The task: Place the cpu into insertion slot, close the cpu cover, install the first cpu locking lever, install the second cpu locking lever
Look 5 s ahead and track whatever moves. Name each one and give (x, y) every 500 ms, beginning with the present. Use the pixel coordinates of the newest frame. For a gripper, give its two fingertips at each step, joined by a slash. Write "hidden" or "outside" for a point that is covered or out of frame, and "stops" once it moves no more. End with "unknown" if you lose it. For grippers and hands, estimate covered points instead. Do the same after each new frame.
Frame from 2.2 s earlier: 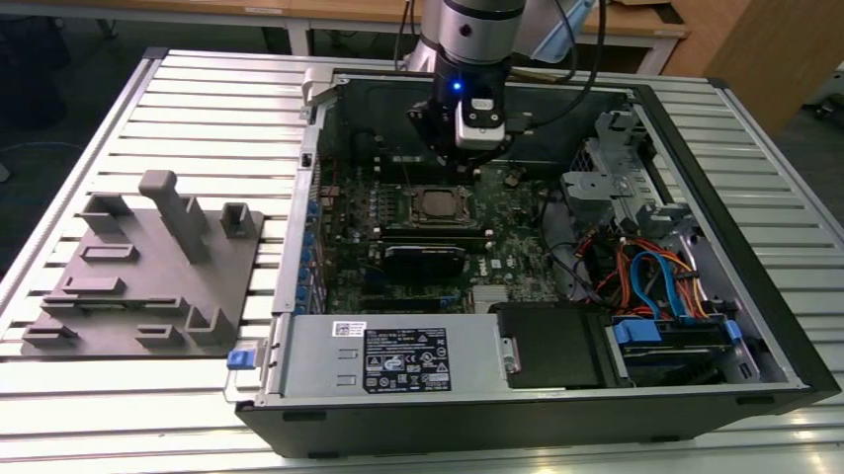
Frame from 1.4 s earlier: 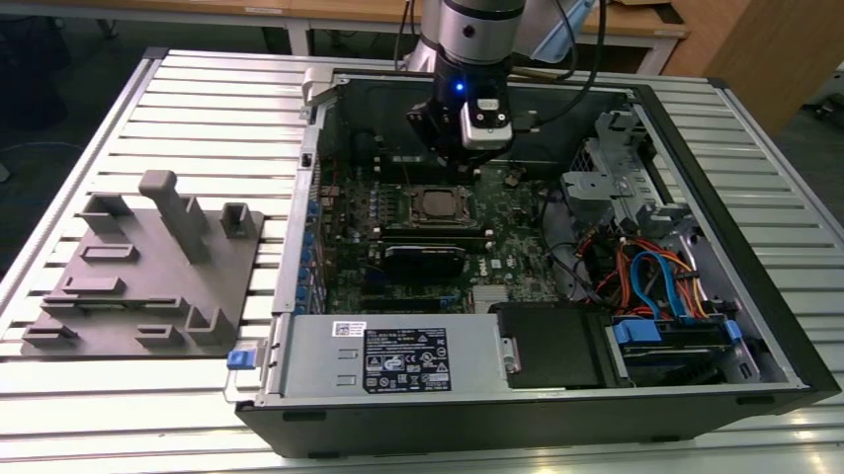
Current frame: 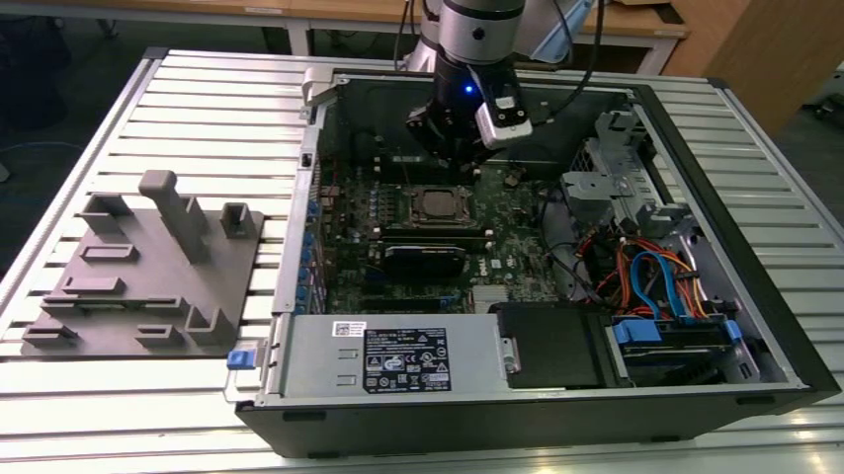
gripper: (451, 189)/(451, 189) (451, 189)/(451, 189) (451, 189)/(451, 189) (451, 189)/(451, 189) (448, 189)/(448, 189) (440, 189)/(440, 189) stops

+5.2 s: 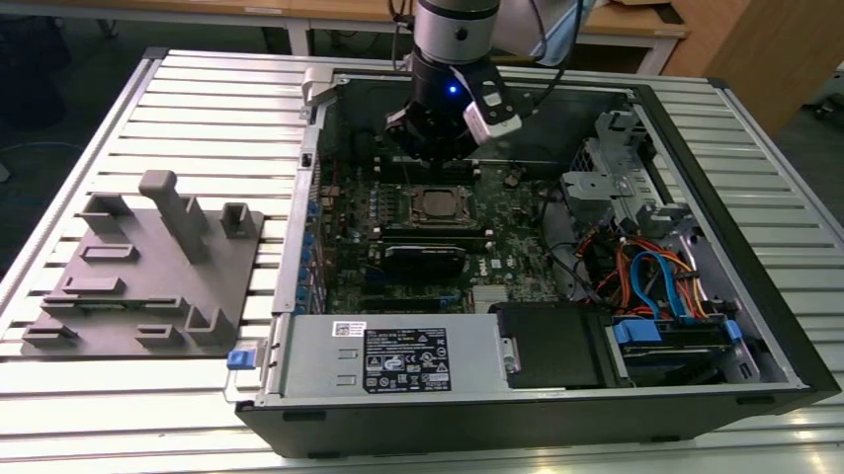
gripper: (432, 188)/(432, 188) (426, 188)/(426, 188) (422, 187)/(422, 187) (416, 186)/(416, 186) (408, 185)/(408, 185) (398, 185)/(398, 185) (391, 185)/(391, 185) (390, 184)/(390, 184) (390, 180)/(390, 180) (390, 176)/(390, 176) (390, 173)/(390, 173)

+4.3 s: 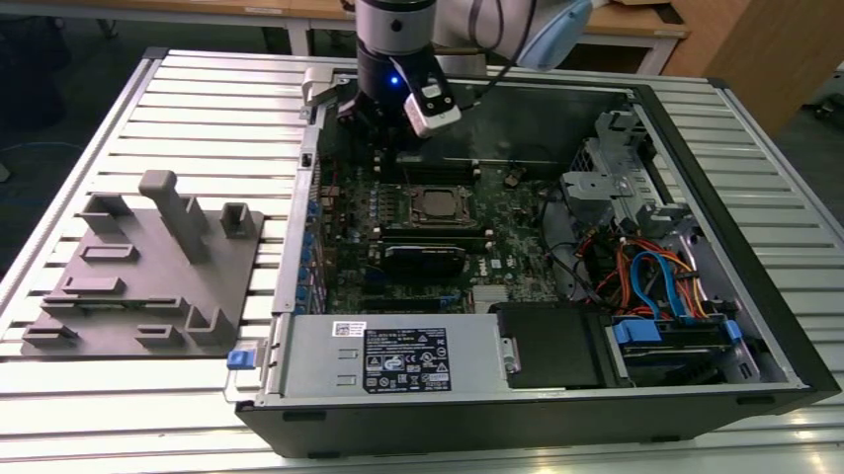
gripper: (390, 178)/(390, 178) (390, 174)/(390, 174) (390, 171)/(390, 171) (390, 169)/(390, 169) (390, 168)/(390, 168) (392, 168)/(392, 168) (395, 168)/(395, 168) (398, 168)/(398, 168) (402, 168)/(402, 168) stops

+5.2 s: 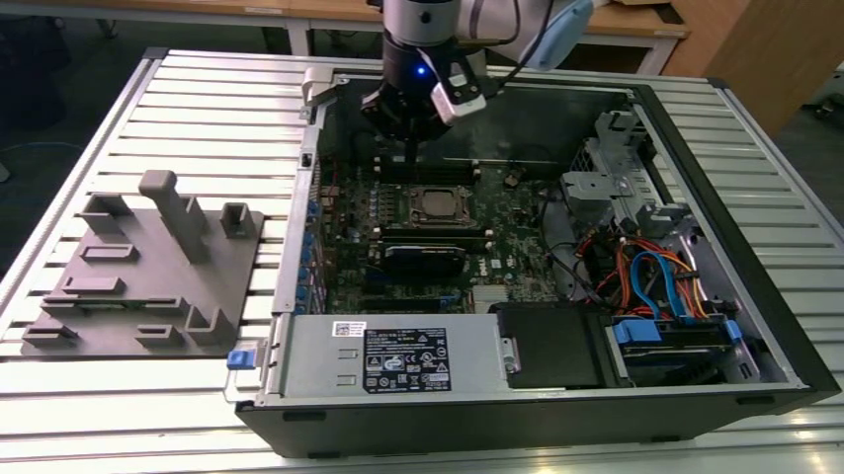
metal cpu locking lever: (415, 163) (423, 167) (430, 171) stops

